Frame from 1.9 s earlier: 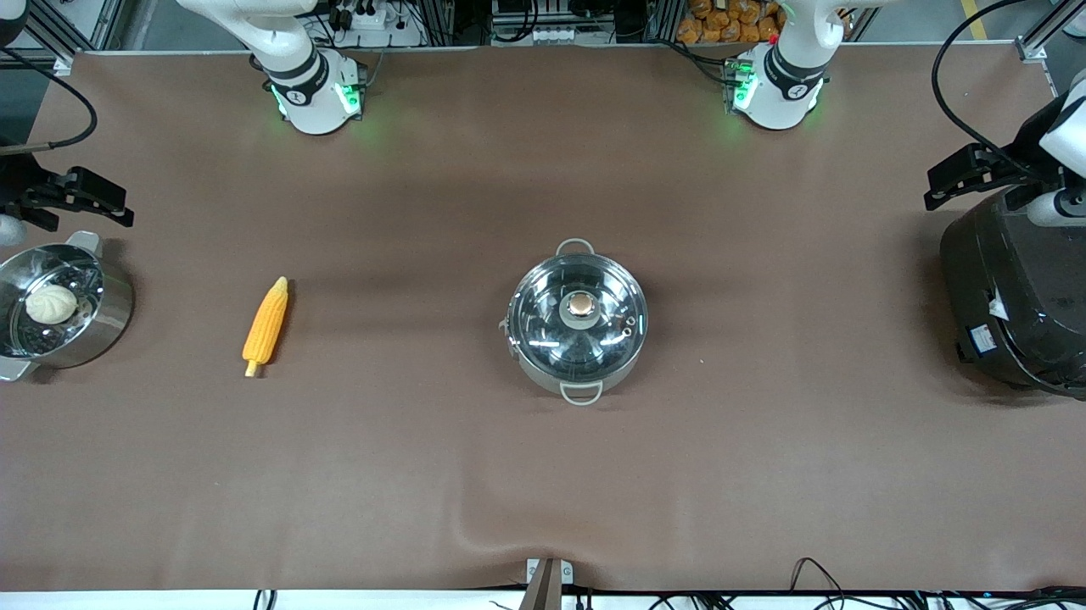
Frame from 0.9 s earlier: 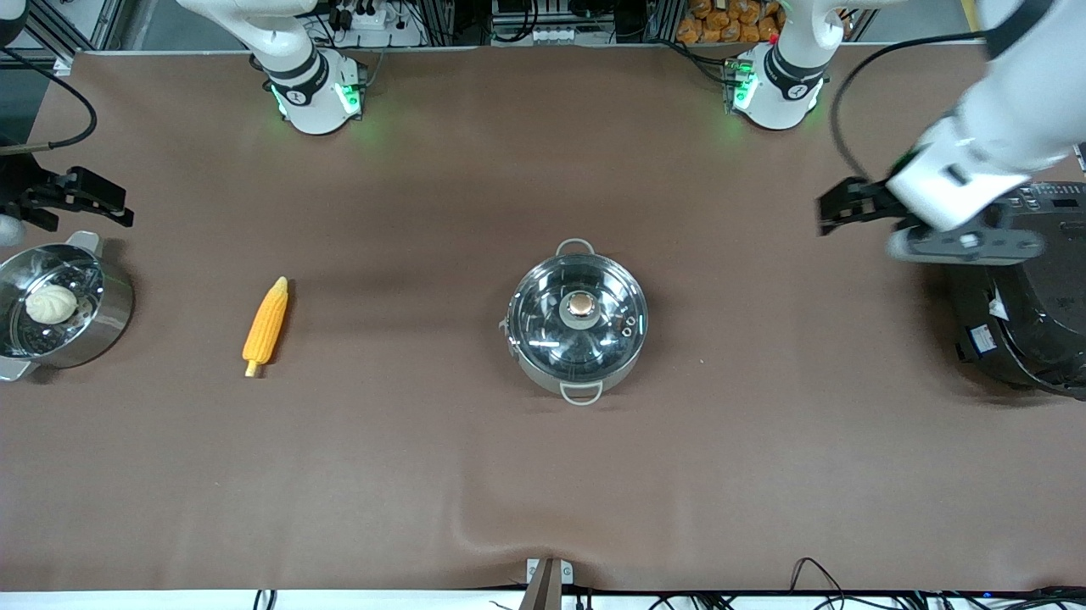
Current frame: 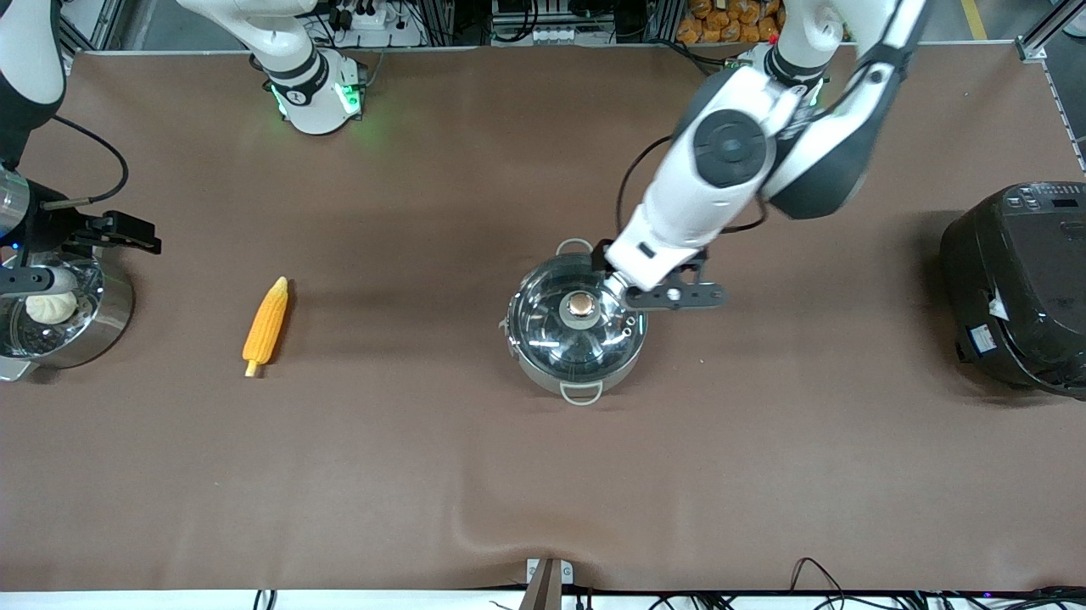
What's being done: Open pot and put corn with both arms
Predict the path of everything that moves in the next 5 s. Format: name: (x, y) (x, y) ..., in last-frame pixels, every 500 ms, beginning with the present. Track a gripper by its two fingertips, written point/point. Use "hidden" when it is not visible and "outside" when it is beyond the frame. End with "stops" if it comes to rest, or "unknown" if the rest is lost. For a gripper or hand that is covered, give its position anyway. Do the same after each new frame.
yellow corn cob: (266, 325) (266, 325) (266, 325) (266, 325) (266, 325) (263, 325) (263, 327) (272, 315) (281, 303) (373, 281) (461, 269)
glass pot lid with knob: (579, 315) (579, 315) (579, 315) (579, 315) (579, 315) (579, 315) (579, 315) (601, 314) (626, 314) (709, 316) (771, 321)
robot's left gripper: (609, 275)/(666, 273) (564, 285)/(618, 281) (555, 295)/(607, 291) (556, 300)/(606, 296) (556, 304)/(601, 301) (560, 305)/(597, 302) (565, 305)/(592, 303) (568, 306)/(595, 304) (608, 300)/(638, 295) (701, 309)/(732, 305) (773, 314)/(804, 311)
robot's right gripper: (93, 251)/(157, 247) (119, 275)/(178, 271) (181, 307)/(231, 305) (227, 328)/(270, 327) (231, 336)/(274, 336) (247, 338)/(272, 338) (251, 339)/(269, 339) (239, 338)/(257, 337) (268, 319)/(288, 317) (366, 293)/(387, 292) (449, 284)/(470, 284)

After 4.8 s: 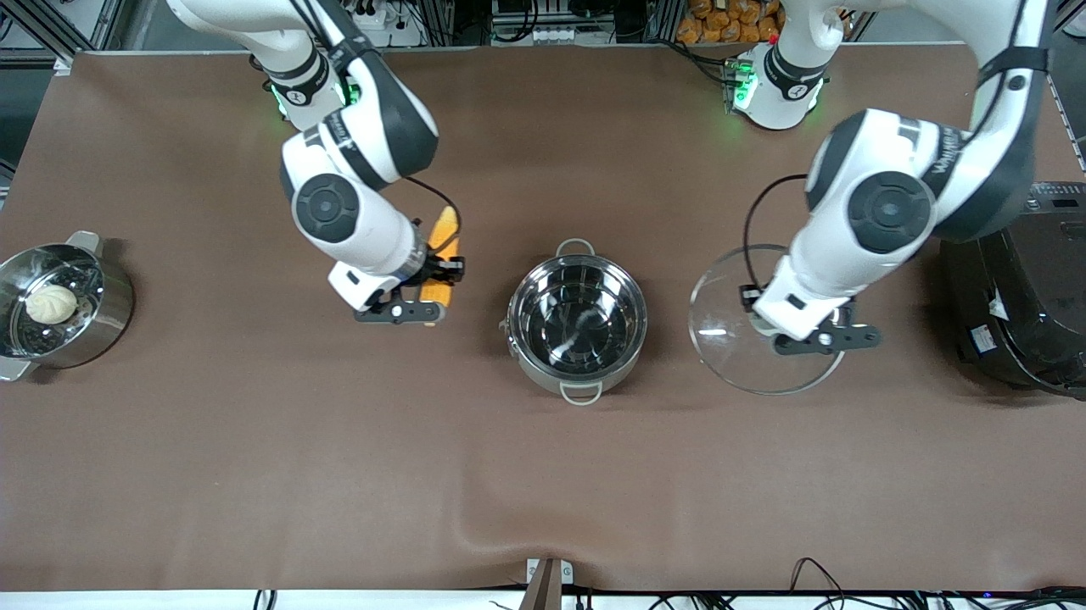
yellow corn cob: (441, 266) (502, 276) (543, 297) (566, 308) (574, 314) (574, 320) stops
glass pot lid with knob: (769, 319) (777, 327) (775, 335) stops
robot's left gripper: (758, 311)/(789, 307) (769, 319)/(797, 317) (769, 327)/(796, 325) (778, 327)/(803, 325) (783, 328)/(807, 326) (779, 327)/(803, 325) (798, 327)/(847, 324) (862, 289)/(924, 286) (902, 245)/(973, 241) (922, 191)/(997, 187) (938, 179)/(1015, 173)
robot's right gripper: (428, 281)/(450, 280) (492, 290)/(513, 292) (534, 311)/(554, 314) (552, 319)/(572, 322) (566, 327)/(585, 330) (555, 325)/(599, 330) (541, 317)/(588, 324) (466, 315)/(516, 322) (354, 303)/(405, 305) (233, 291)/(285, 285) (113, 256)/(174, 245)

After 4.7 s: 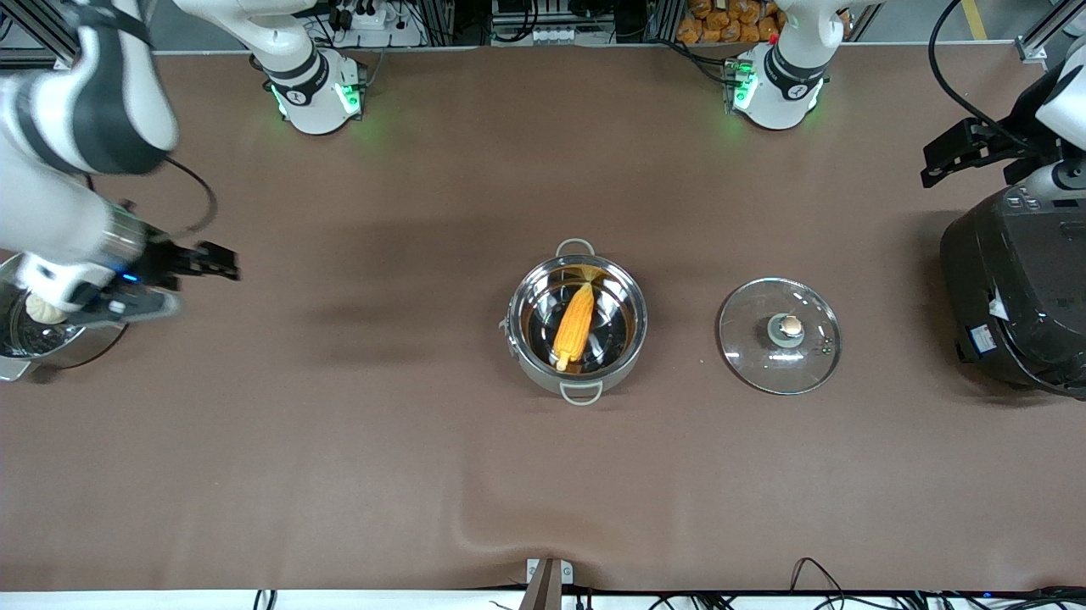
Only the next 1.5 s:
robot's left gripper: (927, 182)/(1004, 177) (941, 173)/(1018, 167) stops
robot's right gripper: (175, 283)/(231, 274) (93, 233)/(156, 224) (58, 192)/(129, 185) (55, 197)/(126, 191)

